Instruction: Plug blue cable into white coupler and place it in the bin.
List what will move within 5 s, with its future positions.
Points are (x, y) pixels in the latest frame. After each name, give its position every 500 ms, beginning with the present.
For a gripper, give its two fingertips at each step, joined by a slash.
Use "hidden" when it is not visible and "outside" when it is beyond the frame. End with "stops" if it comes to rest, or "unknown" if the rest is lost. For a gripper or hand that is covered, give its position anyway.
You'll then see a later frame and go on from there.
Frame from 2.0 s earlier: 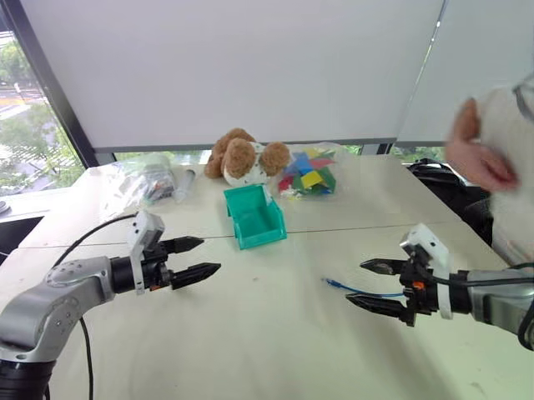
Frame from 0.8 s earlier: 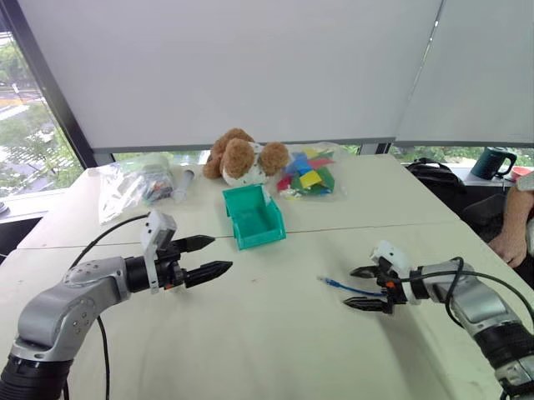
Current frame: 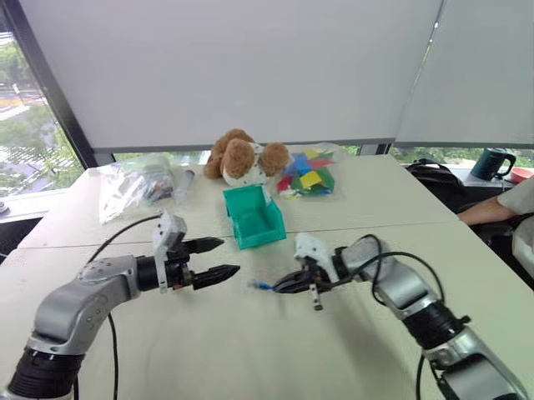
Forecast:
blue cable: (294, 285) (285, 301) (285, 301) (286, 299) (293, 272) (300, 262) (305, 262) (302, 253) (293, 228) (285, 203) (277, 206)
left gripper: (224, 242)/(240, 267) (240, 264)/(251, 295) (242, 297)/(244, 332) (252, 305)/(254, 311) (255, 284)/(256, 290) (259, 275)/(261, 281) (265, 273)/(266, 280) (251, 267)/(256, 278) (210, 255)/(223, 272) (169, 242)/(190, 266) (157, 258)/(179, 277)
right gripper: (273, 287)/(273, 291) (267, 283)/(270, 317) (296, 274)/(294, 316) (309, 278)/(302, 320) (308, 288)/(292, 304) (273, 266)/(268, 269) (269, 267)/(264, 270) (267, 263)/(263, 266) (258, 256)/(255, 260) (249, 248)/(248, 254) (243, 252)/(242, 257)

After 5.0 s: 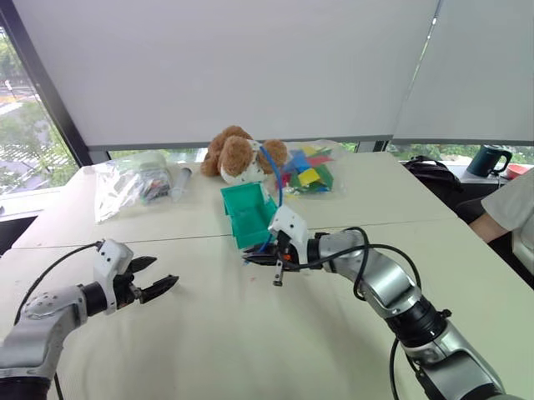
blue cable: (277, 206) (281, 208) (285, 209) (266, 224) (253, 233) (248, 237) (240, 242) (241, 245) (240, 248) (253, 227) (264, 204)
white coupler: (169, 279) (167, 279) (215, 284) (246, 292) (253, 296) (254, 296) (254, 298) (249, 304) (241, 311) (245, 284) (247, 252)
left gripper: (157, 258)/(179, 277) (171, 275)/(182, 285) (222, 282)/(226, 291) (250, 291)/(255, 304) (256, 293)/(262, 307) (257, 293)/(262, 307) (257, 294)/(263, 307) (253, 300)/(258, 312) (243, 289)/(249, 333) (226, 276)/(235, 309) (212, 258)/(227, 285)
right gripper: (243, 252)/(242, 257) (247, 252)/(245, 258) (256, 255)/(256, 262) (249, 273)/(251, 280) (245, 282)/(247, 289) (245, 284)/(248, 290) (239, 289)/(243, 295) (237, 292)/(239, 299) (231, 295)/(232, 302) (236, 267)/(237, 273) (242, 235)/(241, 239)

